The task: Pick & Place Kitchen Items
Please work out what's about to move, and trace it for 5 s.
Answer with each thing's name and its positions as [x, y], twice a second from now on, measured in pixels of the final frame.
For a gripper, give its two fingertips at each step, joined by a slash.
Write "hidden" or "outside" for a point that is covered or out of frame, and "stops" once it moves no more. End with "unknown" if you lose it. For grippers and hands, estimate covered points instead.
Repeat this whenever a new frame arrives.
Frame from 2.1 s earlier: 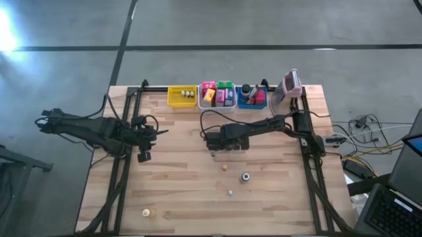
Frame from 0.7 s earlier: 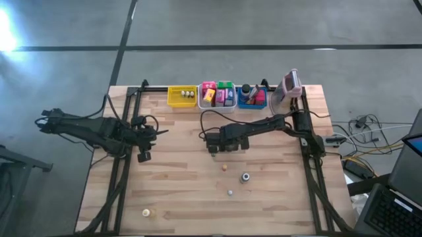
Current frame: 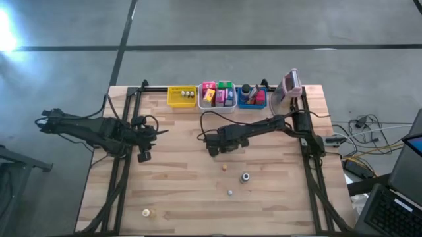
robot's left gripper: [154, 138]/[155, 144] [160, 137]/[161, 143] [175, 136]/[176, 142] [187, 141]/[186, 147] [198, 145]/[196, 149] [202, 143]/[200, 149] [204, 142]/[202, 150] [208, 148]/[204, 155] [209, 146]/[205, 153] [208, 146]/[206, 151] [208, 147]/[207, 150]
robot's right gripper: [225, 146]/[227, 145] [225, 145]/[227, 144] [220, 147]/[221, 145] [214, 156]/[215, 154] [212, 158]/[213, 155] [212, 159]/[213, 156] [212, 157]/[212, 154] [211, 155]/[212, 152] stops

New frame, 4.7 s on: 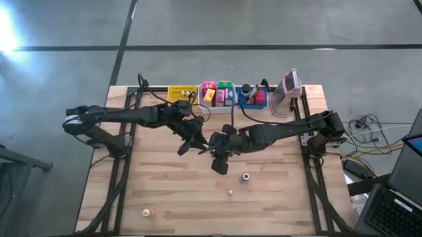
small white-capped bottle: [204, 146] [204, 146] [192, 126] [181, 113] hidden hidden hidden hidden hidden hidden hidden
robot's left gripper: [208, 147]/[207, 150] [205, 146]/[204, 149] [190, 125]/[191, 128] [177, 107]/[178, 110] [176, 100]/[177, 102] [185, 94]/[186, 97] [187, 94]/[187, 97] [189, 95]/[189, 98] [189, 98]/[189, 101] stops
robot's right gripper: [211, 152]/[212, 149] [213, 153]/[215, 147] [242, 138]/[247, 132] [264, 133]/[268, 130] [278, 130]/[280, 129] [279, 131]/[280, 129] [278, 129]/[281, 126] stops

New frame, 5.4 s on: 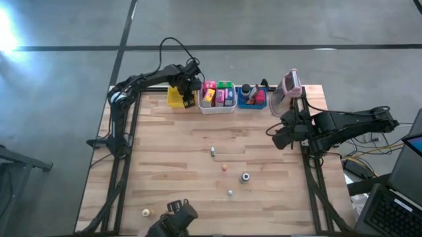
robot's left gripper: [189, 95]/[191, 100] [190, 85]/[192, 90] [195, 105]/[195, 111] [187, 109]/[187, 116] [178, 114]/[178, 120] [174, 111]/[174, 117] [174, 111]/[174, 118] [172, 114]/[172, 120] stops
robot's right gripper: [275, 131]/[283, 124] [269, 130]/[277, 121] [251, 133]/[256, 119] [246, 129]/[249, 114] [231, 141]/[237, 129] [219, 153]/[230, 146] [212, 157]/[224, 152] [210, 157]/[220, 153] [208, 158]/[218, 154] [209, 156]/[217, 154] [208, 158]/[214, 155]

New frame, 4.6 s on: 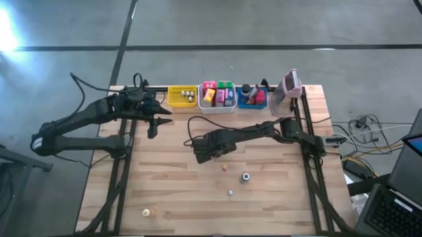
robot's left gripper: [172, 114]/[172, 120] [171, 114]/[172, 120] [171, 114]/[172, 121] [171, 114]/[172, 121] [171, 115]/[172, 121] [171, 118]/[172, 123] [187, 126]/[185, 131] [206, 137]/[203, 143] [213, 139]/[209, 148] [218, 141]/[215, 151] [224, 140]/[220, 151]
robot's right gripper: [209, 157]/[217, 154] [209, 158]/[214, 156] [210, 157]/[215, 155] [210, 155]/[216, 154] [213, 154]/[216, 153] [217, 154]/[219, 152] [218, 157]/[220, 154] [225, 153]/[226, 150] [227, 153]/[228, 150] [227, 151]/[228, 148] [226, 150]/[228, 147]

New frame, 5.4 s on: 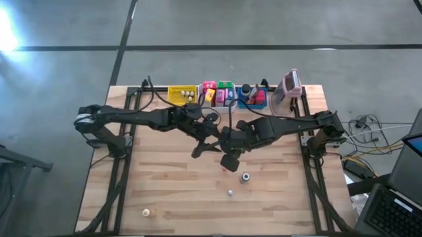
small white-capped bottle: hidden hidden hidden hidden [200, 128] [188, 109] hidden hidden hidden hidden hidden
robot's left gripper: [225, 141]/[221, 151] [225, 142]/[222, 149] [223, 144]/[222, 148] [223, 143]/[222, 147] [200, 126]/[199, 130] [186, 104]/[186, 107] [180, 95]/[182, 98] [181, 95]/[183, 97] [183, 96]/[184, 98] [184, 99]/[185, 101] [184, 99]/[185, 102]
robot's right gripper: [227, 150]/[228, 147] [227, 150]/[228, 147] [227, 150]/[228, 146] [226, 151]/[228, 146] [239, 146]/[244, 139] [252, 140]/[256, 135] [262, 130]/[265, 128] [267, 128]/[269, 127] [268, 124]/[270, 122] stops

